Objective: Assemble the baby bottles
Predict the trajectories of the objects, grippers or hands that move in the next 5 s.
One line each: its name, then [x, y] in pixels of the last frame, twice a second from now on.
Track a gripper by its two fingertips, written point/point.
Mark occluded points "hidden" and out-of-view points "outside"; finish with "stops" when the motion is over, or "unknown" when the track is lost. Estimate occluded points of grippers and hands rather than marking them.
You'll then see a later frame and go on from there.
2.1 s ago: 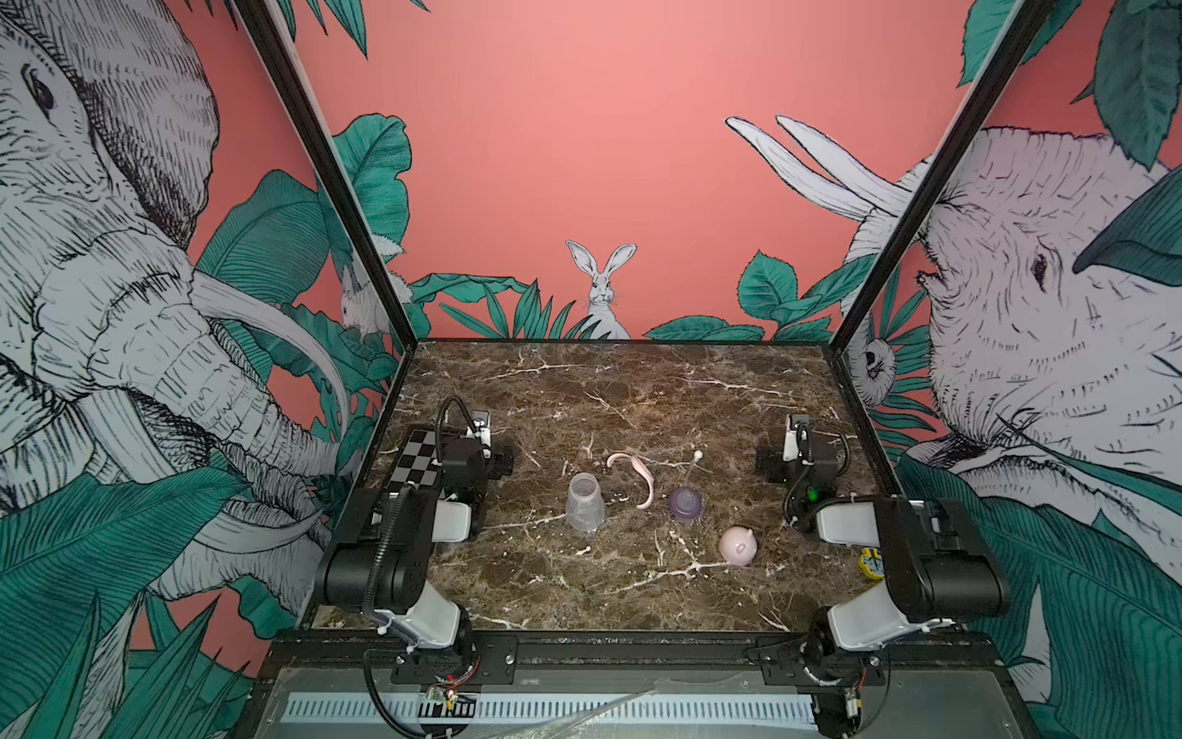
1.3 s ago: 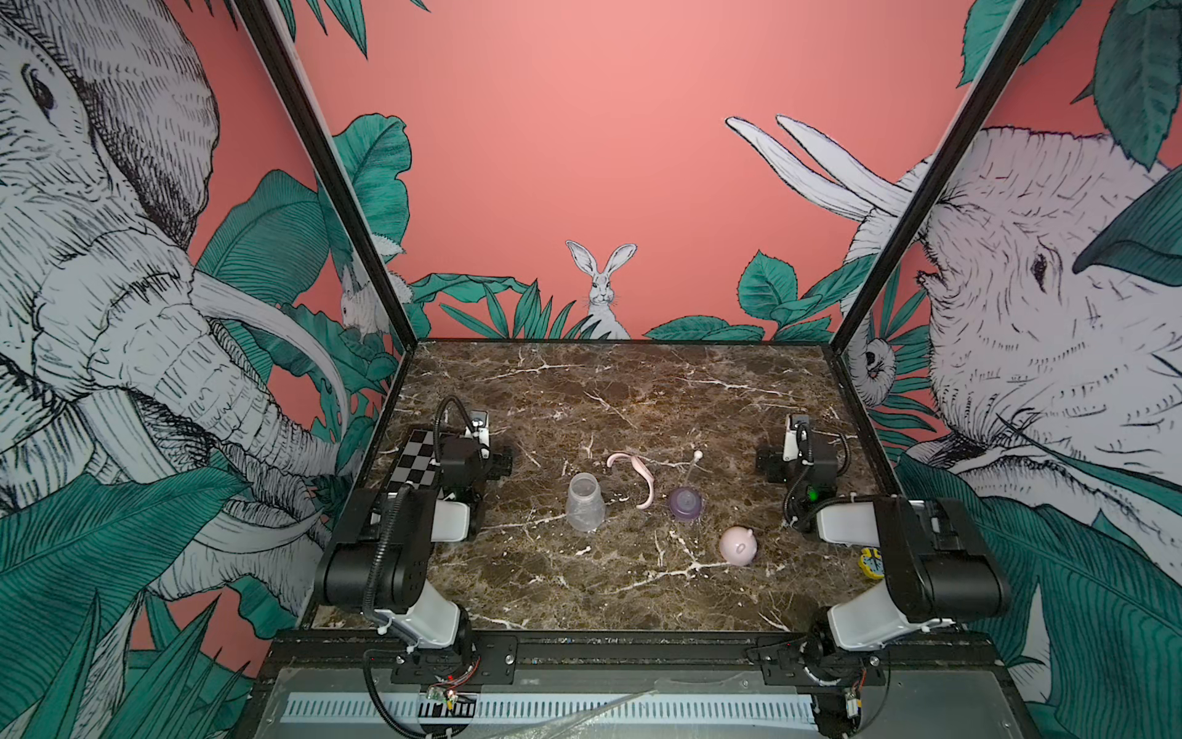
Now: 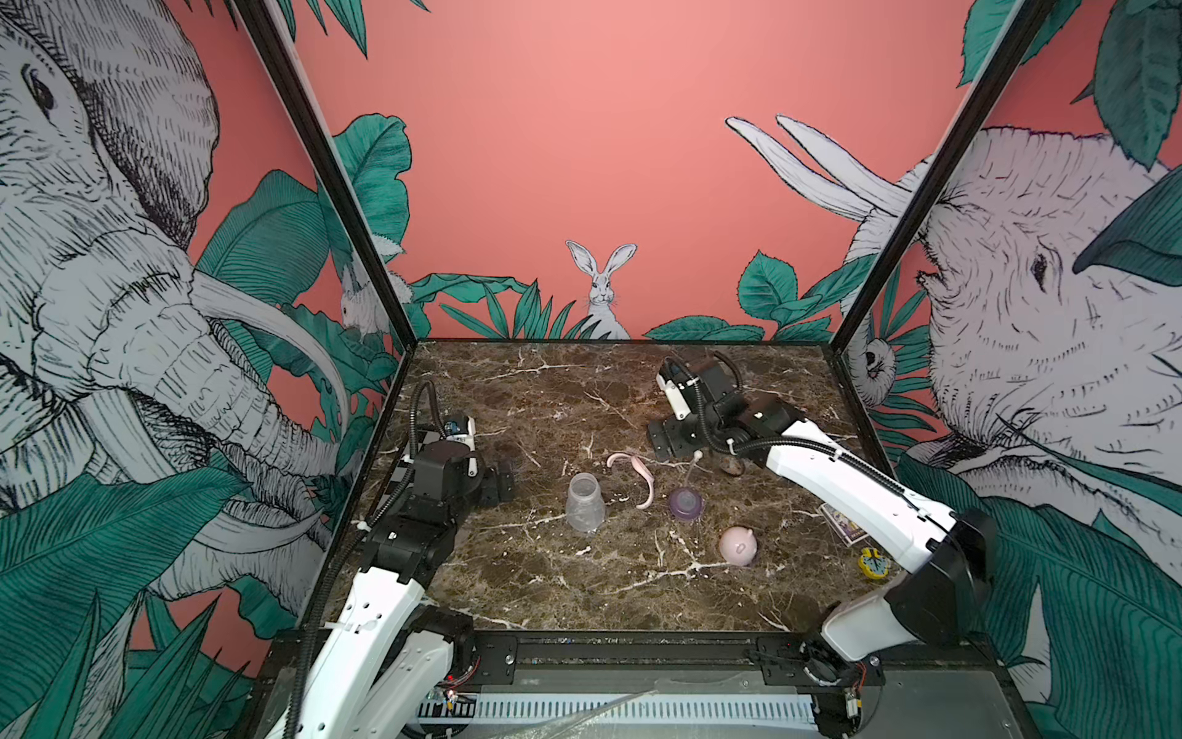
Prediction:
clear baby bottle body: [585, 503] [585, 503] [585, 503] [585, 503] [604, 488] [635, 453] [628, 454] [621, 455] [616, 456] stops
left gripper: [512, 471]/[512, 497] [508, 479]/[508, 514] [510, 480]/[510, 517] [515, 480]/[515, 517] [536, 475]/[536, 512] [578, 486]/[587, 512] [587, 475]/[599, 504] [595, 463]/[611, 496] [600, 457]/[619, 490] [598, 458]/[619, 485] [589, 457]/[616, 483]
right gripper: [656, 456]/[648, 427] [597, 504]/[578, 479] [585, 514]/[565, 490] [585, 512]/[567, 490] [609, 484]/[591, 467] [646, 442]/[630, 429] [644, 444]/[628, 428] [641, 446]/[625, 427] [639, 447]/[624, 426] [641, 444]/[626, 421] [654, 435]/[638, 411]

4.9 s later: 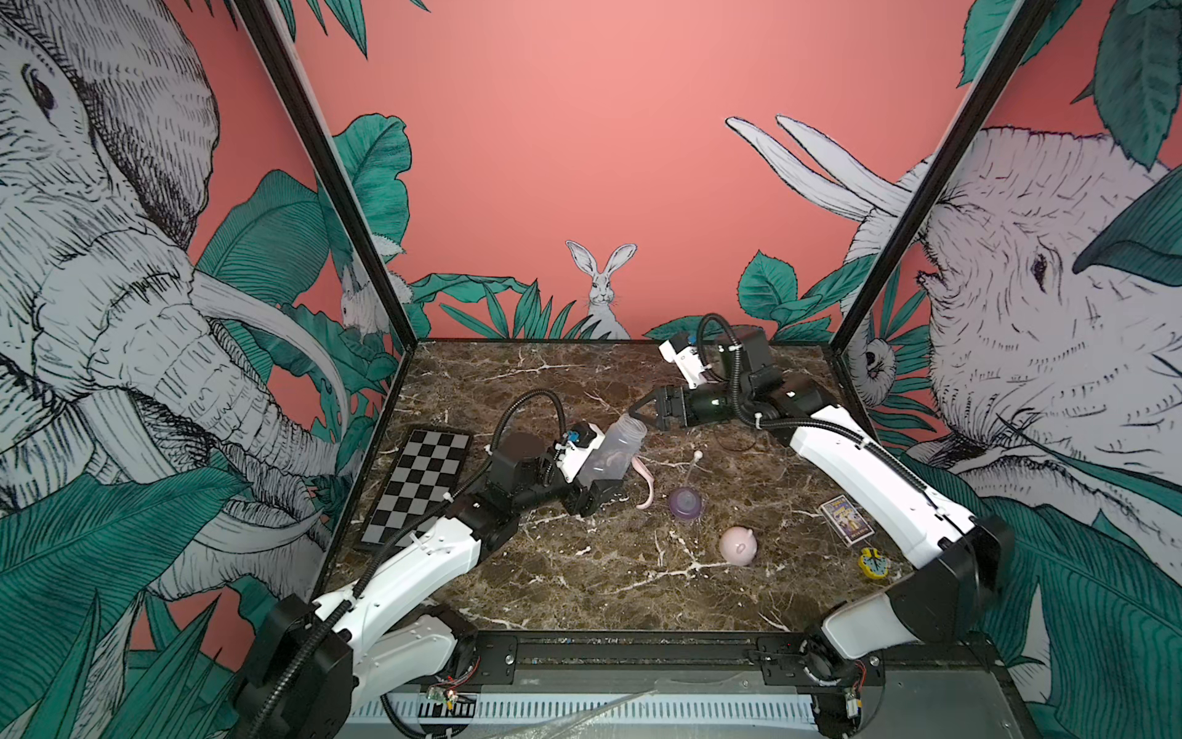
right gripper: [650, 430]/[632, 405] [669, 453]/[663, 436] [657, 461]/[652, 445] [646, 469]/[641, 454] [635, 477]/[630, 464] stops

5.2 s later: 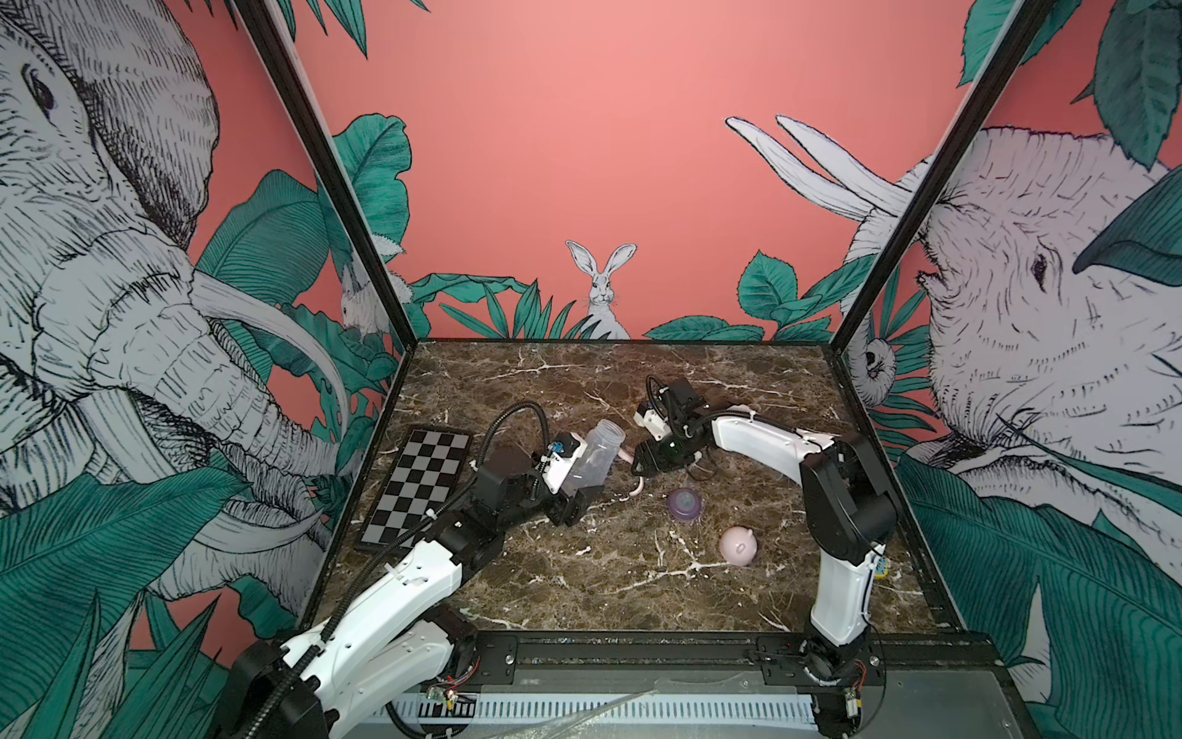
clear baby bottle body: [595, 456] [595, 457] [595, 458] [595, 458] [596, 458] [599, 460] [606, 454] [611, 447] [611, 444] stops
pink handle ring: [630, 464] [630, 463] [629, 461] [628, 457] [632, 450] [642, 421] [641, 417] [635, 419] [627, 418] [623, 413] [621, 409]
left gripper: [574, 464]/[600, 490] [574, 465]/[600, 490] [574, 466]/[600, 490] [574, 466]/[600, 490] [576, 466]/[602, 490] [581, 466]/[607, 491] [586, 460]/[612, 485] [591, 454]/[617, 478] [591, 452]/[617, 476] stops
right gripper: [637, 477]/[632, 466] [633, 479]/[629, 467] [632, 474]/[628, 464] [634, 472]/[631, 464] [638, 471]/[635, 462] [654, 447]/[649, 438] [657, 444]/[651, 435] [653, 447]/[648, 438] [643, 449]/[638, 440] stops

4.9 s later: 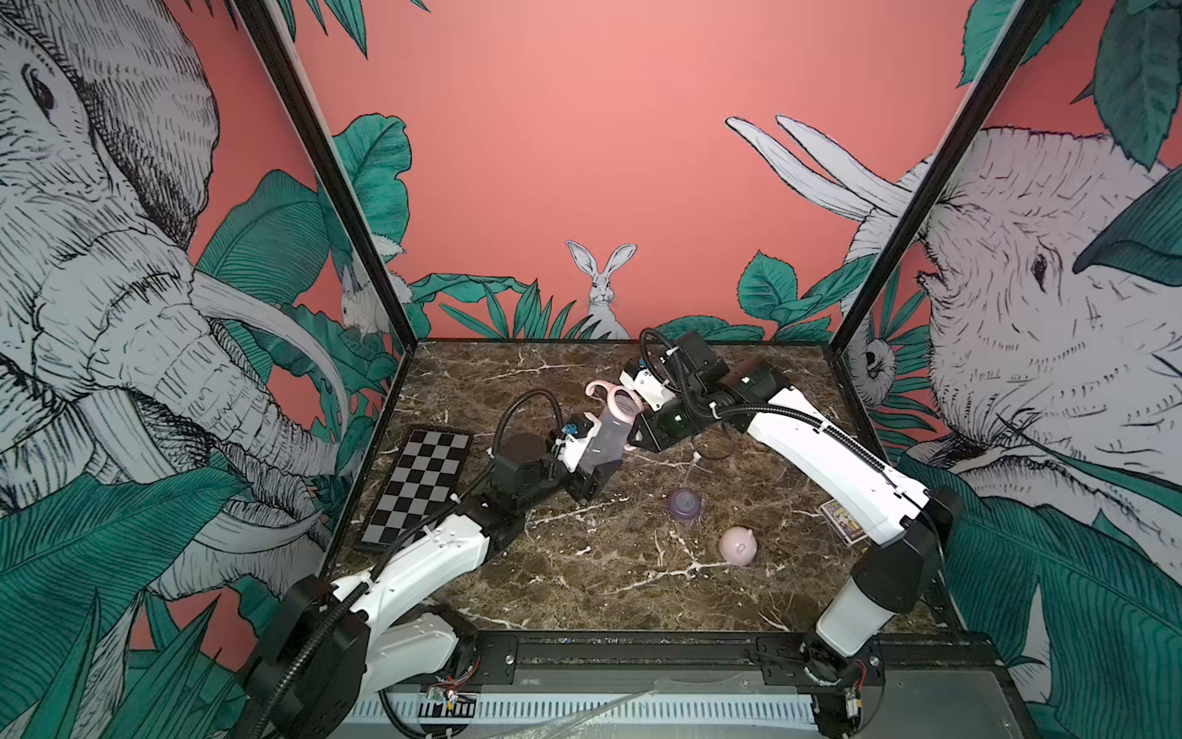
right gripper: [635, 443]/[630, 434] [638, 446]/[633, 436] [643, 447]/[637, 438] [643, 451]/[637, 440] [646, 452]/[640, 435] [657, 443]/[648, 425] [670, 430]/[658, 414] [691, 473]/[685, 447] [687, 499]/[674, 473] [679, 513]/[669, 487] [678, 515]/[667, 490]

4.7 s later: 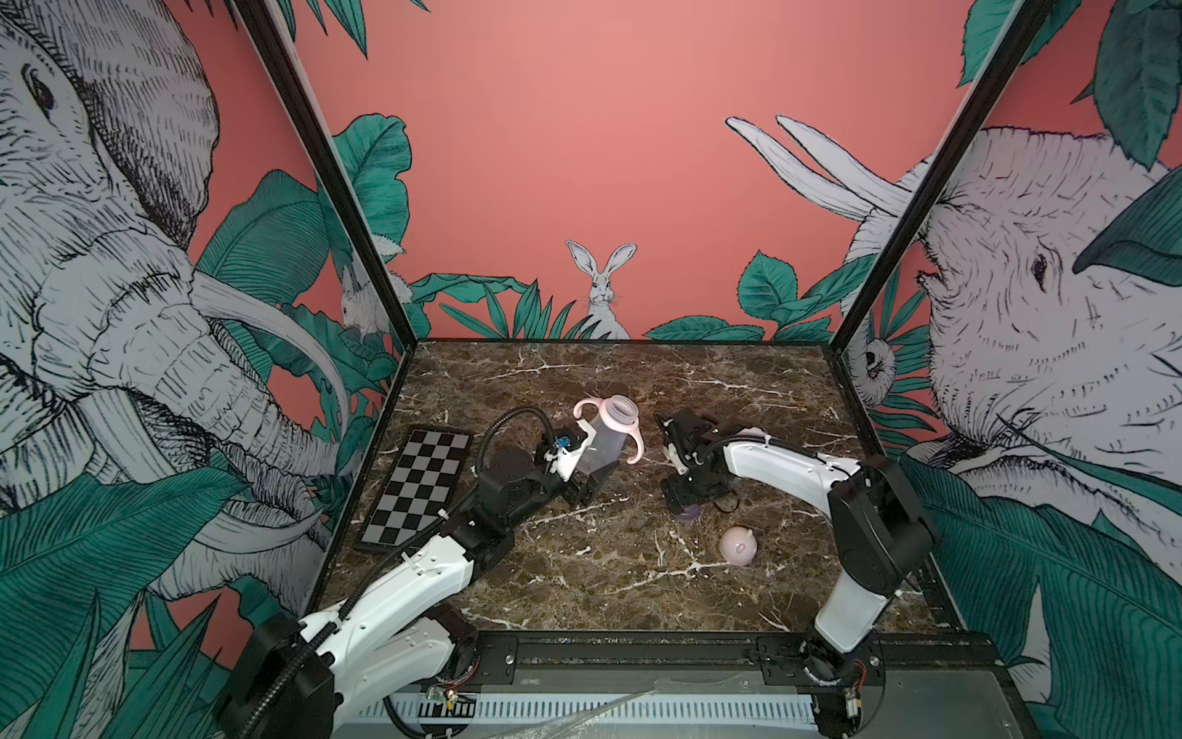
purple nipple collar with straw: [685, 501] [685, 502] [685, 503] [687, 492] [691, 470] [698, 434] [702, 395] [691, 364] [682, 357] [677, 355] [672, 354]
left gripper: [585, 445]/[613, 467] [585, 446]/[613, 469] [585, 447]/[613, 469] [585, 447]/[613, 469] [587, 447]/[614, 470] [592, 448]/[618, 471] [598, 449]/[624, 473] [604, 451]/[628, 475] stops
right gripper: [678, 515]/[667, 490] [678, 514]/[668, 491] [678, 514]/[669, 491] [679, 503]/[670, 481] [683, 481]/[675, 459] [691, 445]/[682, 424] [698, 406]/[687, 386] [687, 373]/[680, 353] [678, 364]/[670, 344] [672, 362]/[665, 342] [667, 361]/[659, 341]

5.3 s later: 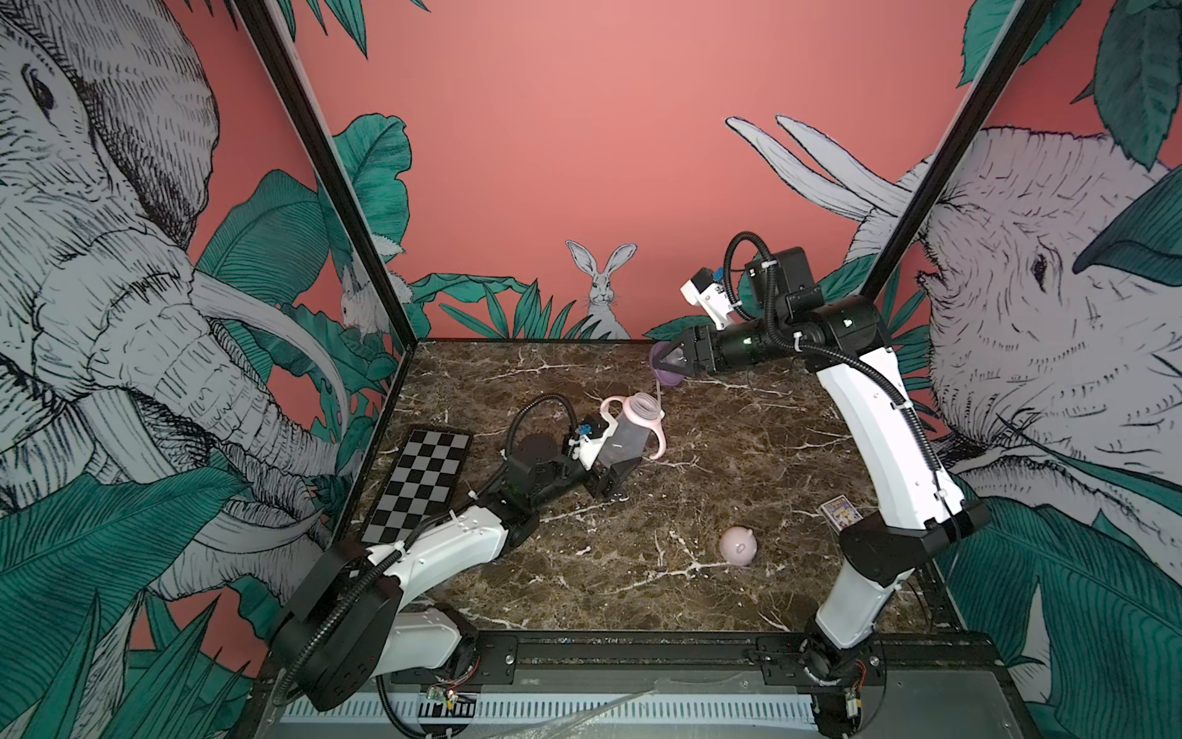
clear baby bottle body: [630, 432] [630, 432] [632, 434] [633, 440] [634, 453] [633, 459] stops
pink handle ring: [637, 419] [637, 418] [639, 419] [641, 426] [645, 440] [645, 446] [645, 451] stops
purple nipple collar with straw: [669, 366] [674, 345] [665, 366] [667, 397] [666, 424] [665, 434] [663, 440] [663, 439] [663, 437] [659, 440] [652, 440]
left gripper: [609, 442]/[637, 464] [609, 442]/[637, 464] [611, 442]/[639, 466] [612, 447]/[638, 471] [613, 457]/[636, 482] [611, 463]/[633, 489] stops
right gripper: [665, 371]/[658, 353] [669, 353]/[661, 333] [663, 373]/[656, 355] [665, 403]/[656, 387] [664, 430]/[654, 412] [663, 442]/[653, 423] [662, 447]/[652, 428] [663, 446]/[652, 426] [661, 444]/[652, 426] [658, 444]/[648, 429] [654, 440]/[641, 429]

